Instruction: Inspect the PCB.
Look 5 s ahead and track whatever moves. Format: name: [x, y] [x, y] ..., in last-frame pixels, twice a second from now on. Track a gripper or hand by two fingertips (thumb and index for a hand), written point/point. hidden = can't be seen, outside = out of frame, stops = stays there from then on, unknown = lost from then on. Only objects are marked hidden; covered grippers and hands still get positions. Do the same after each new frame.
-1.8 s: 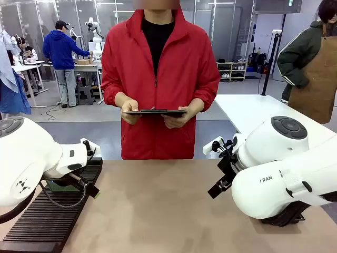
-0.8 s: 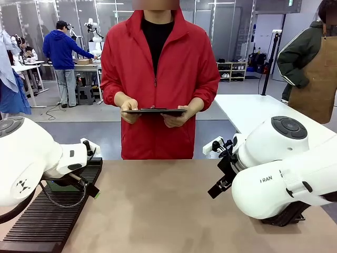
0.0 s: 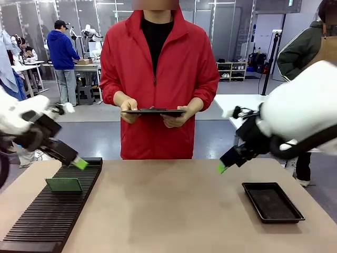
robot's left gripper: [84, 166]/[72, 163] [17, 162]/[22, 168] outside outside outside outside [20, 187]/[14, 167] [29, 186]/[24, 164] [29, 184]/[32, 161] [39, 187]/[50, 166] [45, 186]/[56, 166]
robot's right gripper: [237, 165]/[220, 170] [288, 175]/[283, 166] outside outside stops

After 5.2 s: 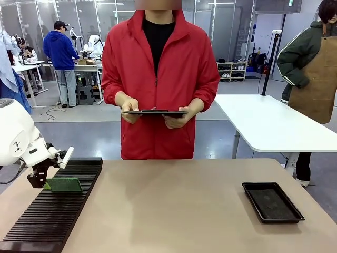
green circuit board: [64, 185] [65, 183] [66, 180] [66, 175] [63, 161] [63, 159] [70, 154] [82, 141] [90, 125] [93, 124] [95, 123]
hand on the right: [179, 109]/[163, 116] [179, 109]/[163, 116] [179, 110]/[163, 117] [180, 110]/[163, 117] [180, 110]/[164, 117] [178, 108]/[163, 115] [174, 109]/[162, 115] [176, 109]/[163, 115] [174, 110]/[166, 116] stops
robot's left gripper: [49, 187]/[58, 169] [51, 187]/[57, 175] [54, 185]/[55, 183] [52, 184]/[52, 184] [53, 171]/[53, 171] [62, 170]/[62, 170] [64, 171]/[64, 171] [78, 147]/[78, 148] [91, 127]/[91, 127] [94, 125]/[94, 125] [94, 125]/[94, 126]

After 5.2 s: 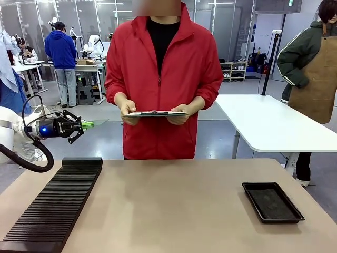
green circuit board: [95, 123] [95, 123] [95, 123] [95, 123] [95, 123] [95, 123] [102, 119] [115, 110] [137, 95] [164, 85] [173, 85]
black clipboard with paper: [156, 114] [164, 113] [171, 111] [175, 110] [179, 110] [177, 112] [173, 114] [175, 114] [175, 113] stops
red pen: [152, 111] [160, 110] [166, 109] [170, 108] [173, 108] [172, 110] [169, 112] stops
hand on the left: [133, 110]/[136, 118] [108, 113]/[108, 124] [91, 116]/[92, 128] [90, 118]/[93, 127] [95, 119]/[92, 127] [96, 119]/[93, 127] [102, 115]/[99, 123] [115, 106]/[112, 113] [133, 91]/[132, 97] [154, 82]/[157, 87] [162, 81]/[166, 87]
hand on the right: [172, 110]/[166, 117] [178, 109]/[172, 116] [183, 108]/[178, 115] [186, 106]/[180, 113] [187, 105]/[181, 113] [188, 107]/[182, 116] [187, 108]/[183, 118] [188, 108]/[184, 119] [188, 108]/[184, 119] stops
robot's left gripper: [94, 125]/[94, 126] [94, 125]/[94, 126] [94, 125]/[94, 126] [94, 125]/[94, 126] [94, 125]/[94, 126] [92, 119]/[94, 132] [91, 118]/[93, 133] [88, 114]/[92, 136] [87, 114]/[91, 136] [87, 114]/[91, 136] [60, 98]/[66, 124]

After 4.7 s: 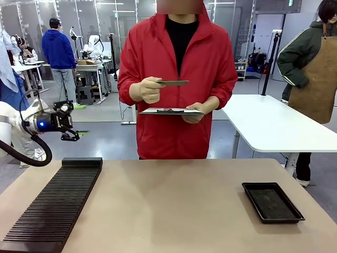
green circuit board: [172, 83] [174, 86] [172, 91] [173, 93] [176, 90] [179, 89] [181, 92] [196, 100] [195, 96] [189, 110] [188, 118]
black clipboard with paper: [172, 111] [173, 112] [172, 113] [171, 113] [171, 114] [171, 114] [174, 116] [180, 121] [180, 126] [176, 126] [175, 127]
red pen: [168, 110] [170, 110] [168, 111] [167, 112] [167, 113] [168, 113] [170, 114] [176, 121] [176, 125] [172, 125] [171, 126]
hand on the left: [161, 79]/[165, 85] [162, 82]/[167, 89] [160, 85]/[166, 91] [160, 86]/[166, 92] [165, 85]/[170, 92] [169, 85]/[173, 92] [170, 88]/[174, 95] [190, 92]/[189, 97] [182, 89]/[183, 96] [182, 105]/[179, 115] [183, 112]/[179, 123]
hand on the right: [187, 108]/[182, 116] [188, 108]/[183, 117] [187, 108]/[182, 118] [186, 109]/[182, 119] [187, 109]/[183, 120] [187, 110]/[183, 121] [189, 110]/[186, 122] [194, 115]/[192, 125] [193, 118]/[191, 128] [189, 119]/[187, 130] [189, 120]/[186, 131]
robot's left gripper: [86, 108]/[90, 131] [27, 104]/[36, 132] outside outside stops
robot's right gripper: outside outside outside outside outside outside outside outside outside outside [306, 173]/[311, 143]

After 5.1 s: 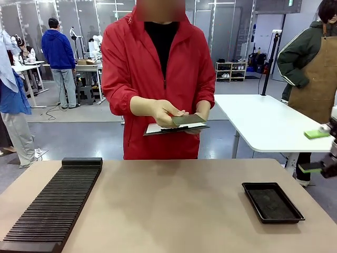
black clipboard with paper: [175, 128] [177, 128] [179, 127] [180, 127] [182, 126] [183, 126] [184, 126] stops
red pen: [171, 126] [172, 126] [175, 126] [176, 126] [177, 125] [179, 125] [180, 125] stops
hand on the left: [183, 113]/[179, 124] [183, 113]/[179, 123] [186, 112]/[182, 123] [187, 112]/[183, 123] [187, 113]/[183, 123] [187, 113]/[183, 123] [185, 112]/[182, 123] [186, 109]/[182, 121] [186, 109]/[182, 121] [186, 109]/[183, 121] [186, 101]/[184, 126]
hand on the right: [190, 120]/[186, 131] [194, 119]/[190, 133] [199, 118]/[193, 133] [201, 118]/[195, 133] [203, 117]/[196, 132] stops
robot's right gripper: [299, 167]/[304, 136] [249, 141]/[248, 109] [216, 135]/[214, 104] [202, 135]/[200, 104] [189, 134]/[187, 106] [182, 128]/[182, 108] [182, 119]/[182, 117] stops

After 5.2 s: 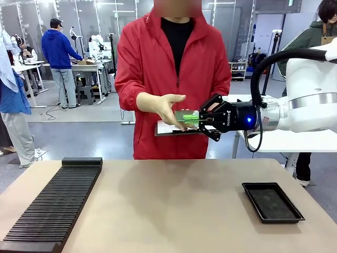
green circuit board: [191, 115] [191, 115] [191, 115] [197, 114] [212, 109] [265, 147] [275, 178] [272, 190] [274, 189] [270, 191] [266, 193]
black clipboard with paper: [186, 128] [183, 127] [181, 126] [179, 125] [179, 123] [172, 119] [171, 116] [175, 116] [178, 117] [160, 114] [152, 113]
red pen: [182, 126] [179, 125] [176, 124] [174, 123] [174, 122] [165, 111] [157, 91] [159, 95] [146, 99] [143, 97] [136, 98]
hand on the left: [185, 97]/[184, 129] [179, 102]/[178, 125] [173, 106]/[172, 120] [171, 112]/[169, 119] [174, 119]/[172, 123] [171, 110]/[168, 114] [163, 91]/[165, 95] [164, 93]/[168, 97] [147, 97]/[154, 103] [149, 98]/[149, 104] [141, 100]/[139, 104]
hand on the right: [204, 117]/[197, 132] [201, 116]/[196, 130] [199, 116]/[194, 129] [195, 115]/[192, 128] [191, 115]/[191, 127] [185, 112]/[185, 123] [186, 112]/[185, 122] [189, 111]/[190, 124] [191, 111]/[191, 122] [176, 109]/[175, 119] [168, 109]/[167, 118]
robot's right gripper: [183, 120]/[183, 119] [183, 120]/[183, 119] [183, 120]/[183, 119] [183, 120]/[183, 119] [209, 115]/[209, 114] [265, 157]/[265, 156] [275, 196]/[274, 196] [271, 202]/[271, 202] [273, 202]/[272, 201] [269, 204]/[268, 204] [268, 207]/[260, 201]

